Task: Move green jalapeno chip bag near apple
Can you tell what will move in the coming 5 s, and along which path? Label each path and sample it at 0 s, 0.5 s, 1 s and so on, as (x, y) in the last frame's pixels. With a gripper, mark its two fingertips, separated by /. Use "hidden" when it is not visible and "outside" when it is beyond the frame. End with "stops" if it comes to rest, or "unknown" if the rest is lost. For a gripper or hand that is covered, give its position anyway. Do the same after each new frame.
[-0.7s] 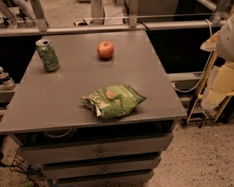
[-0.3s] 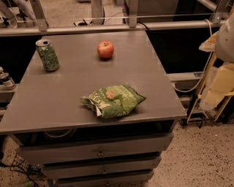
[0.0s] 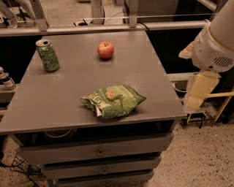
green jalapeno chip bag: (113, 101) (113, 101) (113, 101) (112, 102) (110, 104) (113, 100) (123, 89) (132, 80) (138, 71) (148, 57) (150, 51)
robot gripper: (188, 111)/(180, 56) (159, 121)/(150, 72) (143, 122)/(135, 82) (136, 118)/(131, 88) (135, 115)/(133, 93) (135, 99)/(135, 95) (144, 83)/(143, 79) (151, 71)/(150, 67) (156, 63)/(155, 59) (164, 50)/(164, 46) (167, 44)/(166, 41)

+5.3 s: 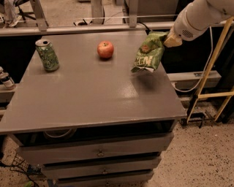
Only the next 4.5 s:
green jalapeno chip bag: (150, 52) (143, 47) (134, 46) (125, 50) (121, 52) (120, 52) (118, 54) (115, 57) stops
red apple: (105, 50) (105, 50) (105, 50) (104, 49) (103, 49) (102, 49) (101, 49) (99, 49) stops
robot gripper: (166, 44)/(165, 41) (156, 40)/(155, 37) (147, 38)/(147, 35) (139, 44)/(138, 41) (135, 47)/(135, 44) (134, 49)/(134, 46) (132, 53)/(134, 44) (130, 59)/(134, 41) (131, 61)/(139, 39) (145, 62)/(155, 44)

